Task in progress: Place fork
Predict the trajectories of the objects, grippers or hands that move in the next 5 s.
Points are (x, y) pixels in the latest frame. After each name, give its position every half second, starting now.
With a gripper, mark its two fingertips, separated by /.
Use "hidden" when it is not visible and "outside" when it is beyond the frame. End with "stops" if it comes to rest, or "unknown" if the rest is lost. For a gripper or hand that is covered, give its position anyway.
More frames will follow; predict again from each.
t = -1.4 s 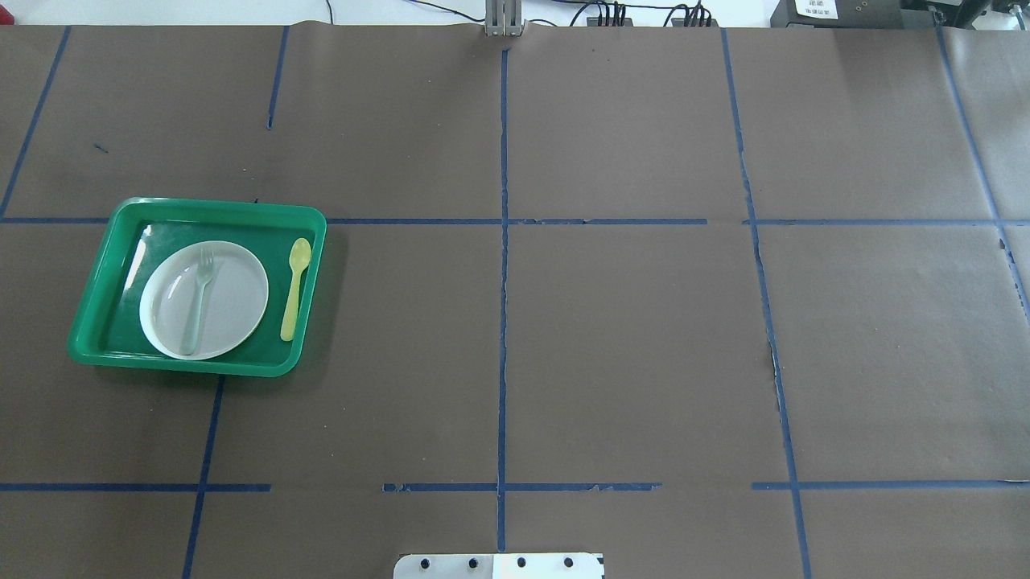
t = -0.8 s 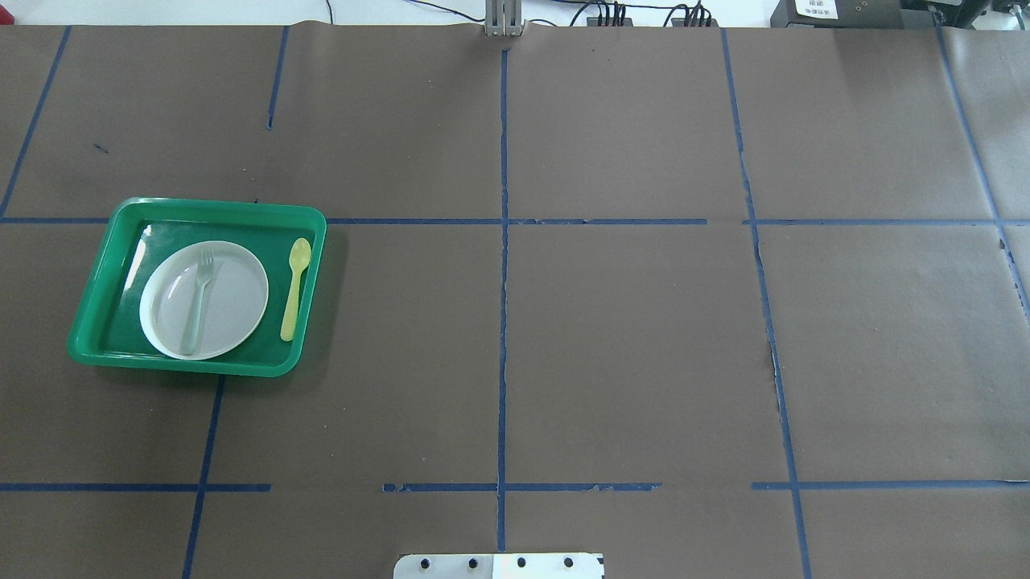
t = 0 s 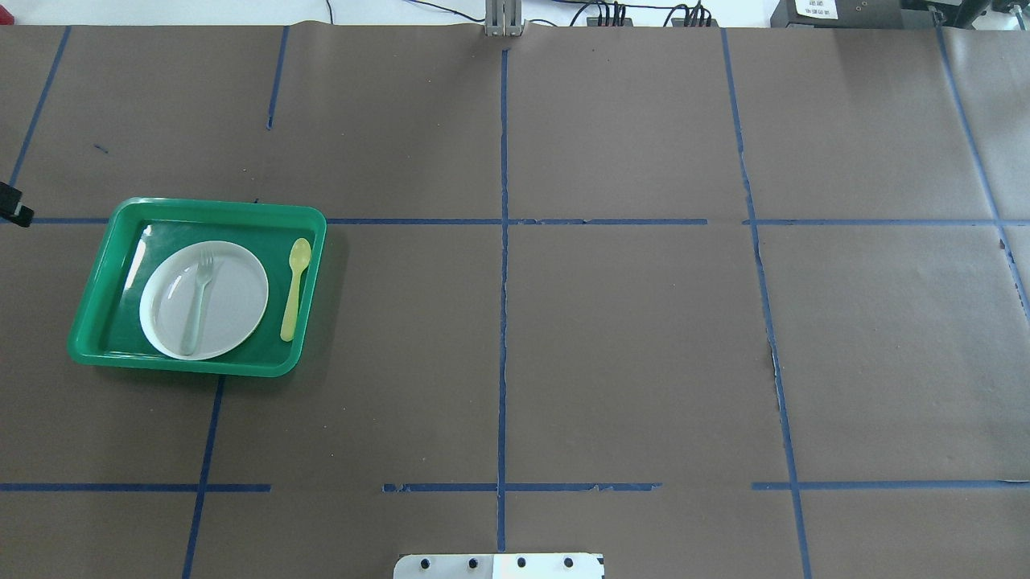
pale green plastic fork: (198, 299) (198, 299) (198, 299) (198, 299) (198, 299) (198, 299) (200, 298) (190, 292) (149, 284) (112, 283) (113, 286)
robot's left gripper: outside/(30, 221) (81, 247)/(144, 252) (143, 268)/(202, 271) (158, 284)/(215, 286) (166, 294)/(222, 296) (174, 301)/(224, 303) (193, 304)/(212, 305) (193, 296)/(203, 296) (151, 287)/(162, 287) (106, 284)/(116, 285) (99, 284)/(120, 287)

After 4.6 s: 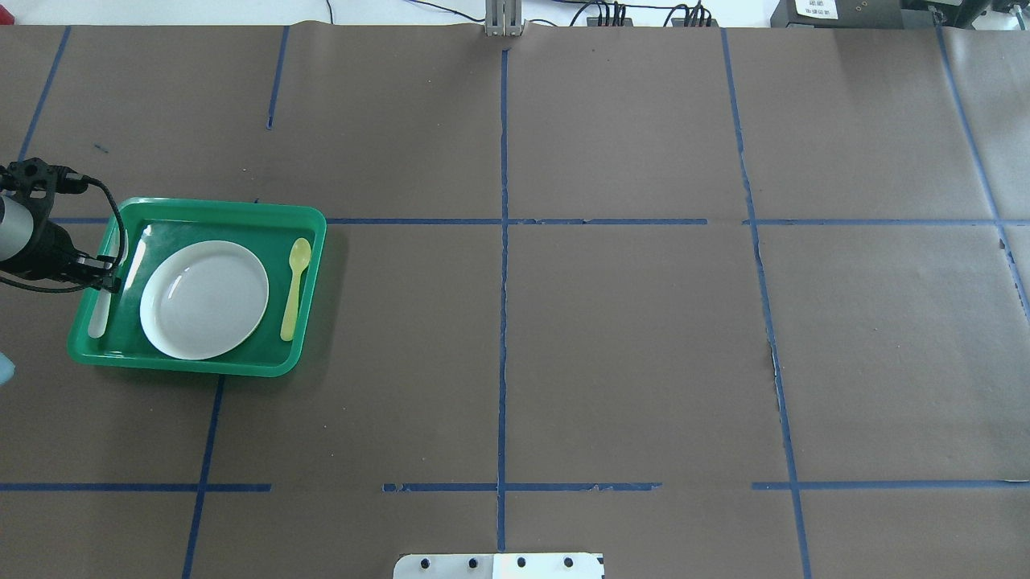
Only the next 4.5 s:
pale green plastic fork: (106, 283) (114, 286) (122, 290) stops
robot's left gripper: (104, 284)/(114, 285) (93, 282)/(126, 287) (52, 239)/(112, 247) outside/(9, 194) outside outside outside stops

